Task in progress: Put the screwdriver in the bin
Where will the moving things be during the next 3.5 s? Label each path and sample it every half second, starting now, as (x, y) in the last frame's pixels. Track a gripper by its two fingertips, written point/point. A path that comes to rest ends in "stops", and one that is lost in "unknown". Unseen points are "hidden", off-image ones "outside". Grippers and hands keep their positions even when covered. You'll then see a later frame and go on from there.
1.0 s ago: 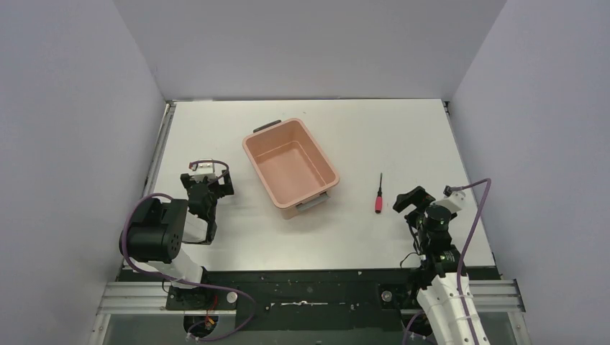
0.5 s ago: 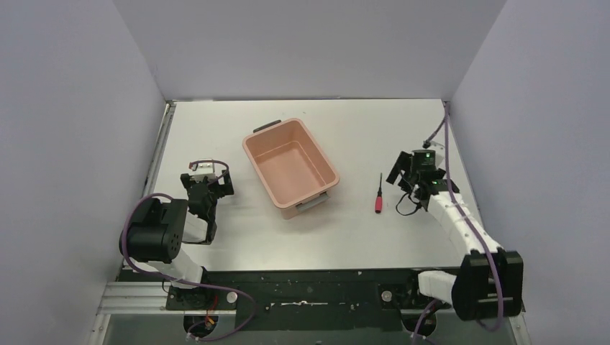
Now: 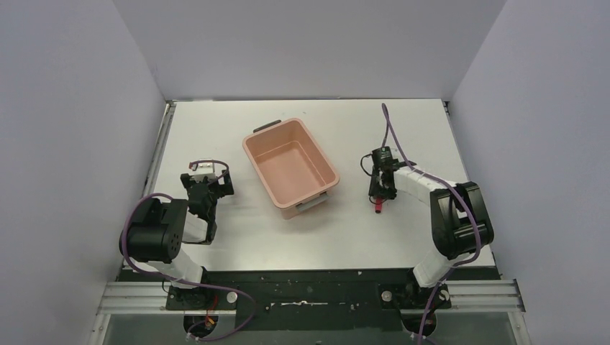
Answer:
red-handled screwdriver: (379, 194) (389, 147) (305, 148) (289, 176) (298, 182) stops
right gripper: (375, 197)/(384, 198) (384, 149)/(394, 150) (301, 150)/(310, 150) (284, 179)/(295, 176) (289, 183)/(305, 178) (310, 157)/(328, 157) (382, 192)/(399, 200) (380, 198)/(396, 208)

